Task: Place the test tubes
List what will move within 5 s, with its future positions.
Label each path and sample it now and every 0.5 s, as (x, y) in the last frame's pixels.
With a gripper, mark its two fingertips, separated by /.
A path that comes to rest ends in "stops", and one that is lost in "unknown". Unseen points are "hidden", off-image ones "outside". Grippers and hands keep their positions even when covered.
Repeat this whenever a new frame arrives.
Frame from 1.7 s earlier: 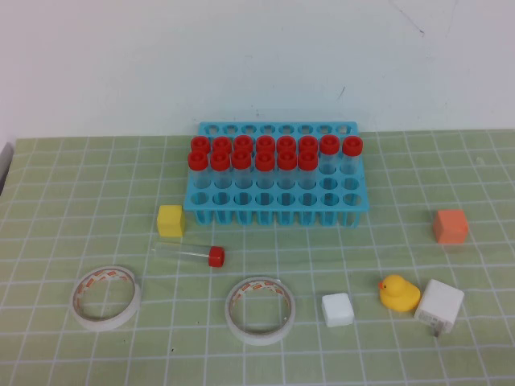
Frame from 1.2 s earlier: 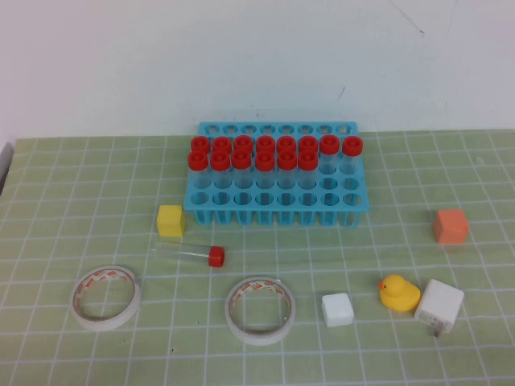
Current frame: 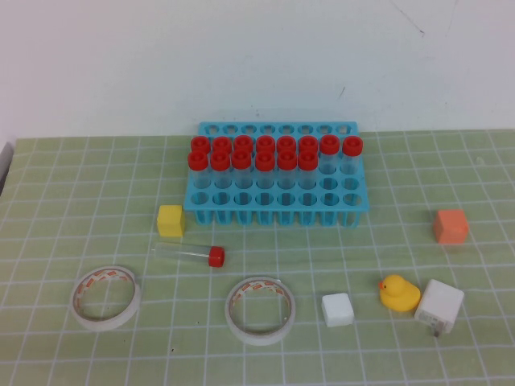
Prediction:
left gripper: outside outside outside outside outside (16, 281)/(14, 278) (18, 294)/(16, 291) (21, 304)/(19, 301) (27, 318)/(26, 314) (31, 316)/(29, 314) (31, 314)/(29, 312)
right gripper: outside outside outside outside outside (379, 244)/(375, 234) (262, 241)/(255, 232) (218, 260)/(211, 252) (200, 269)/(200, 253) (199, 271)/(204, 249) (203, 272)/(207, 251)

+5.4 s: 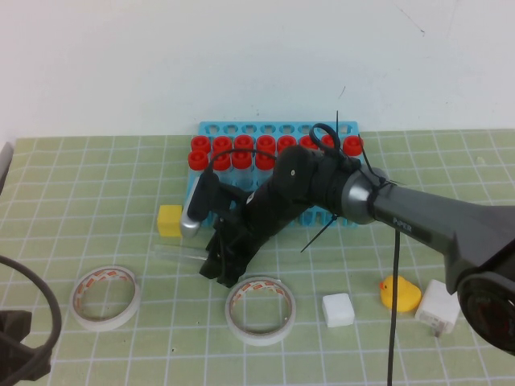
clear test tube with red cap: (189, 256) (209, 257) (278, 211) (344, 307) (316, 303) (295, 295) (285, 288) (282, 288) stops
white tape roll: (260, 310) (260, 310) (260, 310) (260, 310) (249, 306) (237, 298) (227, 289) stops
small white cube: (338, 310) (338, 310) (338, 310) (338, 310) (334, 302) (330, 295) stops
left gripper: (31, 314)/(29, 312) (31, 314)/(29, 312) (37, 320)/(35, 317) (39, 321)/(37, 318) (41, 321)/(40, 318) (44, 321)/(42, 318) (47, 321)/(45, 317) (50, 321)/(49, 317) (52, 323)/(51, 319) stops
right gripper: (205, 275)/(208, 253) (231, 270)/(231, 252) (313, 211)/(306, 193) (365, 294)/(352, 285) (336, 291)/(324, 281) (316, 285)/(300, 272) (315, 279)/(291, 260) (301, 267)/(277, 245) (276, 259)/(259, 241) (289, 272)/(264, 260) (303, 285)/(269, 279)

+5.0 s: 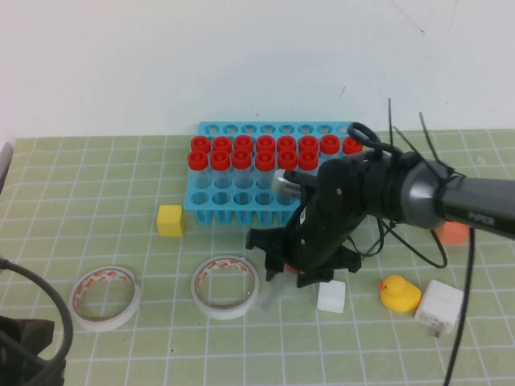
clear test tube with red cap: (280, 286) (286, 289) (292, 293) (296, 294) (293, 258) (285, 129) (262, 158) (259, 198) (261, 205) (262, 211) (263, 200)
small white cube: (331, 296) (334, 298) (338, 301) stops
left gripper: (53, 324)/(51, 321) (54, 322)/(52, 319) (55, 321)/(53, 317) (57, 318)/(55, 315) (63, 304)/(61, 300) (69, 250)/(66, 245) (84, 193)/(79, 184) (131, 195)/(125, 184) (113, 211)/(108, 202) (94, 227)/(90, 220) (194, 218)/(186, 209)
right gripper: (303, 285)/(269, 279) (308, 296)/(278, 296) (314, 307)/(287, 314) (318, 315)/(295, 326) (312, 276)/(297, 285) (289, 153)/(285, 154) (256, 189)/(273, 176) (244, 223)/(273, 203) (247, 230)/(275, 209) (249, 236)/(277, 215) (250, 228)/(279, 207)

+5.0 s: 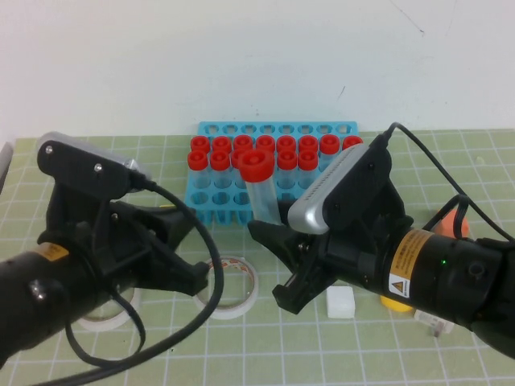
clear test tube with red cap: (263, 200) (262, 194) (243, 200) (226, 211) (225, 213) (182, 164) (219, 138) (254, 124) (311, 140) (324, 140) (322, 134)
left gripper: (194, 218)/(186, 209) (232, 199)/(184, 182) (249, 202)/(196, 191) (250, 192)/(200, 181) (246, 191)/(206, 180) (199, 141)/(165, 134) (236, 118)/(203, 111) (271, 105)/(240, 96) (329, 122)/(301, 111) (342, 122)/(313, 111) (341, 114)/(311, 105)
right gripper: (250, 228)/(279, 207) (249, 223)/(278, 202) (226, 233)/(260, 209) (213, 250)/(242, 222) (212, 255)/(240, 224) (263, 268)/(296, 256) outside outside outside outside outside

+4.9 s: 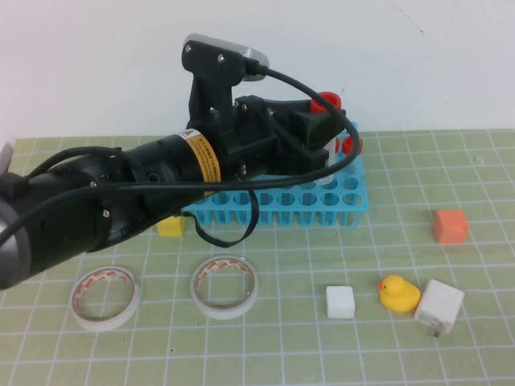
clear test tube with red cap: (325, 138) (312, 116) (279, 129) (302, 133) (315, 135) (322, 136) (327, 140) (328, 152) (329, 157) (330, 160) (330, 164)
left gripper: (344, 118)/(314, 109) (332, 96)/(301, 88) (299, 110)/(269, 102) (322, 115)/(292, 106) (333, 119)/(305, 110) (336, 121)/(311, 113) (338, 126)/(315, 119) (339, 139)/(317, 132) (342, 146)/(320, 138) (343, 150)/(322, 141) (344, 155)/(322, 145)

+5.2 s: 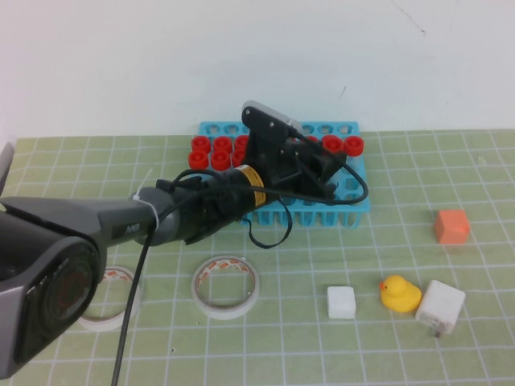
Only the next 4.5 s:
clear test tube with red cap: (330, 165) (330, 176) stops
left gripper: (344, 157)/(323, 147) (348, 134)/(318, 117) outside outside (106, 150)/(90, 141) outside outside outside outside outside

